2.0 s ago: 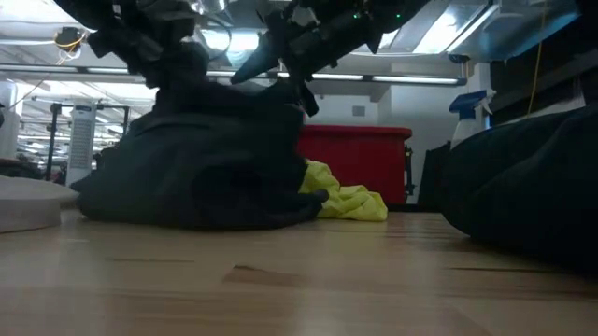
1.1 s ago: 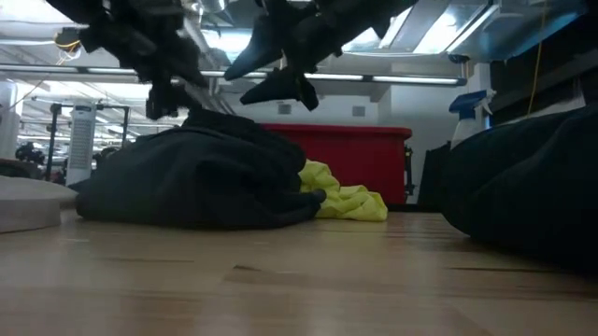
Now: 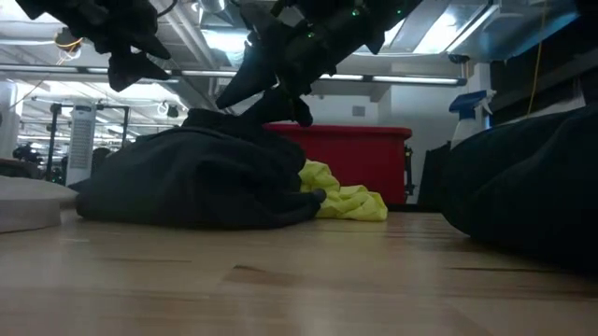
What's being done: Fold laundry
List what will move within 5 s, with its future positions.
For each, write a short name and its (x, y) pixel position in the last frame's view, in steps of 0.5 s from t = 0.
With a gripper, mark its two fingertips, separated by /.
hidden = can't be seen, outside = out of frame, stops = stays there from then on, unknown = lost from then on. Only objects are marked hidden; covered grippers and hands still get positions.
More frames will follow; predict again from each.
dark gray garment: (198, 175) (201, 177) (204, 182) (203, 186) (203, 186) (202, 189) stops
robot's left gripper: (168, 79)/(169, 62) (168, 83)/(169, 66) (170, 87)/(171, 71) (173, 101)/(176, 86) (193, 122)/(196, 110) (204, 164)/(207, 155) (204, 160)/(209, 150) (198, 107)/(200, 95) (185, 108)/(187, 96) stops
robot's right gripper: (221, 102)/(236, 122) (228, 130)/(230, 131) (252, 144)/(252, 145) (255, 158)/(266, 165) (241, 139)/(265, 156) (242, 133)/(256, 142) (251, 176)/(254, 178) (226, 130)/(242, 143) (213, 112)/(229, 129) (211, 111)/(227, 128) (207, 106)/(223, 126)

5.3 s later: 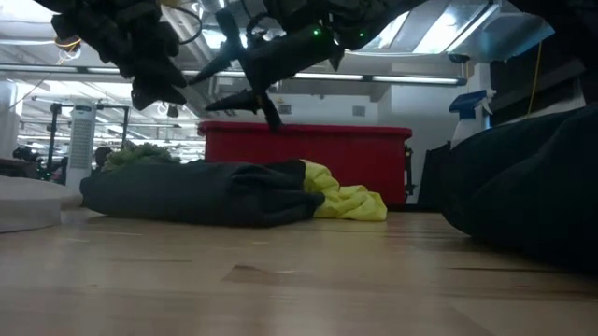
robot's left gripper: (185, 103)/(185, 88) (180, 93)/(177, 75) (176, 93)/(172, 73) stops
robot's right gripper: (193, 79)/(207, 103) (184, 66)/(198, 91) (181, 63)/(195, 89) stops

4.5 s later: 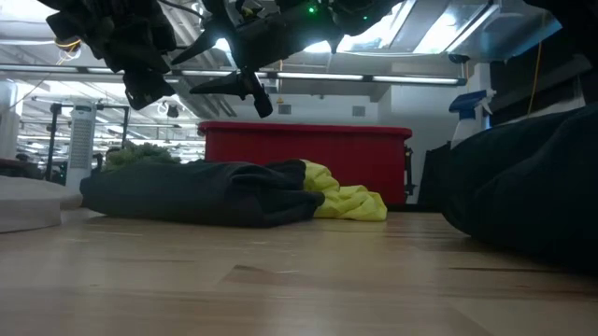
dark gray garment: (201, 192) (201, 192) (201, 192) (201, 192) (201, 192) (201, 192) (201, 192) (209, 194) (212, 191) (205, 173) (200, 131)
robot's left gripper: (172, 95)/(168, 75) (172, 95)/(168, 75) (172, 95)/(168, 75) (172, 95)/(168, 75) (155, 98)/(148, 77) (140, 137)/(142, 122) (147, 179)/(161, 164) (143, 219)/(161, 208) (155, 206)/(156, 205) (173, 124)/(173, 124) (183, 77)/(183, 77)
robot's right gripper: (178, 61)/(193, 87) (178, 61)/(193, 87) (178, 61)/(193, 87) (178, 61)/(193, 87) (183, 80)/(201, 104) (220, 120)/(242, 138) (265, 103)/(281, 116) (290, 102)/(303, 114) (280, 62)/(294, 79) (274, 32)/(291, 50) (266, 14)/(282, 35)

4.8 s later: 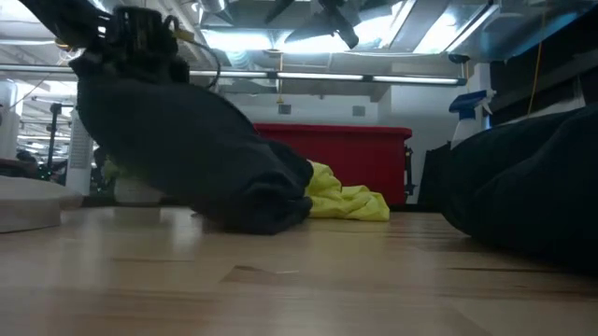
dark gray garment: (193, 150) (209, 102) (231, 53) (335, 25) (466, 17) (547, 23) (575, 21) hidden hidden (563, 71) (551, 73)
robot's left gripper: (176, 96)/(176, 96) (196, 41)/(196, 41) outside outside outside outside outside outside outside outside (553, 53)/(553, 52)
robot's right gripper: (267, 18)/(284, 38) outside/(284, 10) outside outside outside outside outside outside outside outside outside

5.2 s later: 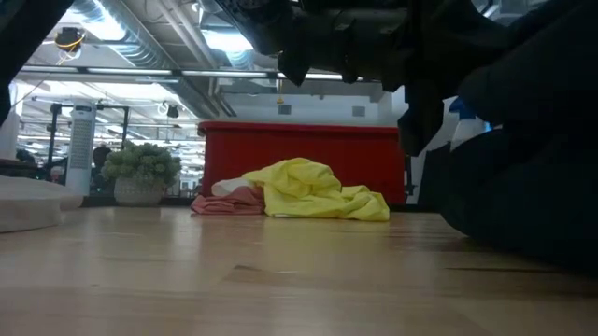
robot's left gripper: (550, 56)/(550, 56) (549, 23)/(552, 11) (451, 44)/(454, 11) outside outside outside outside (496, 89)/(496, 89) (476, 45)/(476, 45) outside outside

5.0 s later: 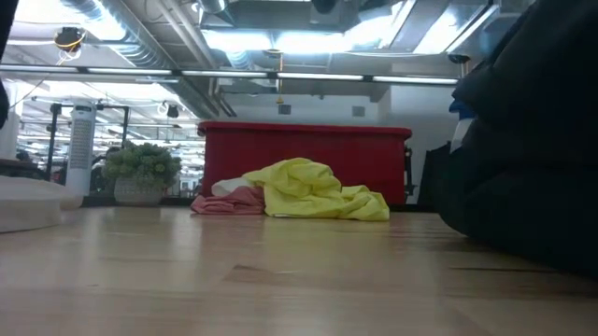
dark gray garment: (542, 82) (536, 84) (527, 91) stops
robot's left gripper: outside outside outside outside outside outside (264, 28)/(264, 28) (265, 35)/(265, 35) (260, 55)/(260, 55) (257, 60)/(257, 60) (256, 62)/(256, 62)
robot's right gripper: outside (595, 146)/(595, 146) (566, 160)/(566, 160) (535, 57)/(541, 62) outside/(472, 27) (362, 39)/(382, 62) (351, 92)/(370, 105) (340, 116)/(356, 127) (332, 129)/(347, 140) stops

